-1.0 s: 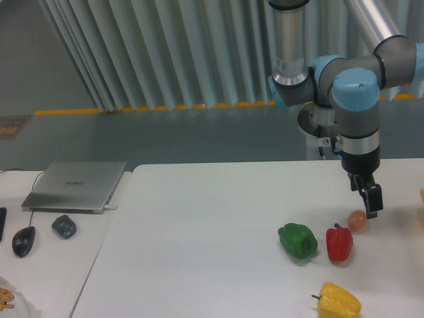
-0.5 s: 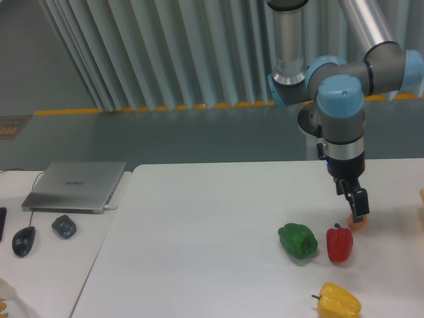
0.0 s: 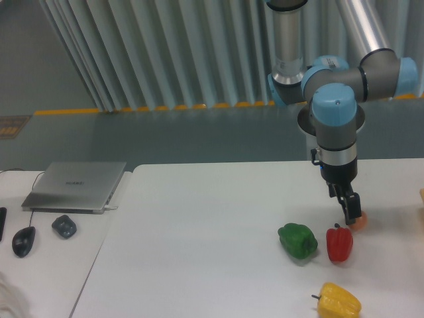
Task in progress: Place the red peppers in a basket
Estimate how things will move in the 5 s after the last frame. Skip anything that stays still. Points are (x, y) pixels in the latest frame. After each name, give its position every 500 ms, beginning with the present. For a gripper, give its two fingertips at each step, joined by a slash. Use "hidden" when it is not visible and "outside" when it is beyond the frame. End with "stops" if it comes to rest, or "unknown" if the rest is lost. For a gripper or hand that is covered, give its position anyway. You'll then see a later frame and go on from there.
red bell pepper: (339, 244) (339, 244) (339, 244) (340, 244) (342, 245) (344, 245) (350, 252) (348, 248) (358, 233) (390, 222) hidden
gripper: (349, 222)/(334, 197) (347, 226)/(324, 204) (355, 234)/(325, 217) (363, 239)/(330, 226) (358, 245)/(326, 232) (363, 253)/(330, 239) (368, 251)/(336, 237) (355, 248)/(346, 245) (362, 231)/(355, 226) (391, 222)/(386, 215) outside

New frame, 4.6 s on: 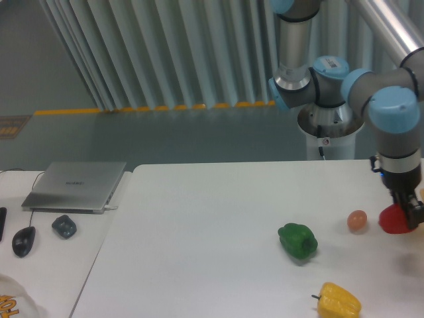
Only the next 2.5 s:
gripper: (402, 221)/(397, 214) outside outside outside outside outside/(417, 201)

